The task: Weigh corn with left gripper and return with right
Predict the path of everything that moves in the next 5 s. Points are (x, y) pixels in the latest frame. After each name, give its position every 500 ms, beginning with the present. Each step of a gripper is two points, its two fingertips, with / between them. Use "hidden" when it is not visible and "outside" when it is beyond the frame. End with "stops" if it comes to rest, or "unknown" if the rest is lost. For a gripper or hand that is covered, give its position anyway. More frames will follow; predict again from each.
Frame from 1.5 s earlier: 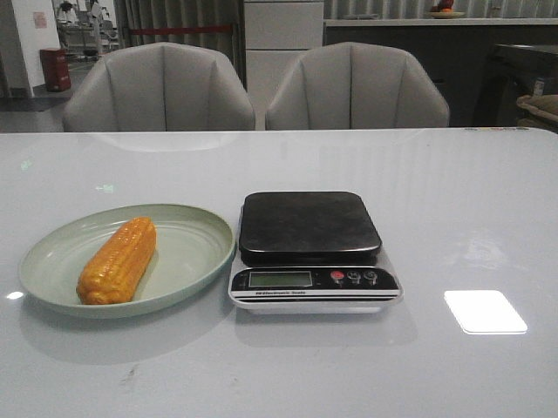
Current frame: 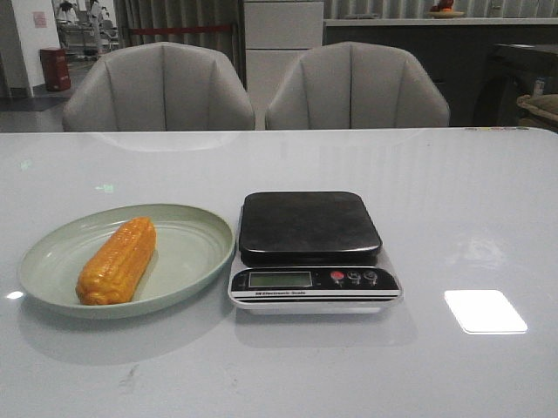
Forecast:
orange corn cob: (118, 261) (118, 261) (118, 261) (118, 261) (118, 261) (121, 257) (125, 251) (244, 186) (278, 186) (294, 200) (309, 213)
robot's left gripper: outside outside outside outside (34, 162)/(95, 163) (101, 230)/(156, 234) (118, 279)/(148, 281) (241, 179)/(268, 177) (306, 228)/(346, 226) (294, 172)/(351, 167) (167, 47)/(230, 39)

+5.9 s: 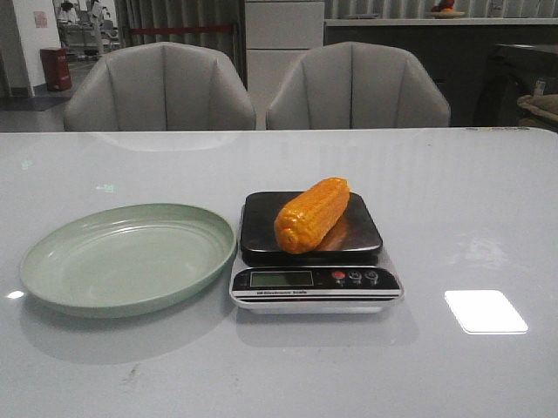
orange corn cob: (311, 215) (311, 215) (311, 215) (311, 215) (311, 215) (311, 215) (310, 215) (307, 216) (209, 189) (147, 250) (138, 260)
robot's right gripper: outside outside outside outside (482, 44)/(556, 62) (304, 119)/(367, 135) (274, 173)/(332, 184) (280, 238)/(331, 247) (187, 204)/(236, 212) (107, 270)/(165, 277) (114, 210)/(184, 215)

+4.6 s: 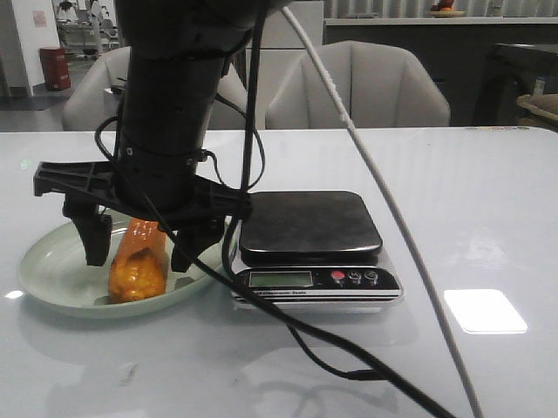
robot's right gripper: (103, 271)/(168, 278) (127, 191)/(197, 194) (295, 129)/(360, 125) (470, 73)/(549, 73) outside outside stops

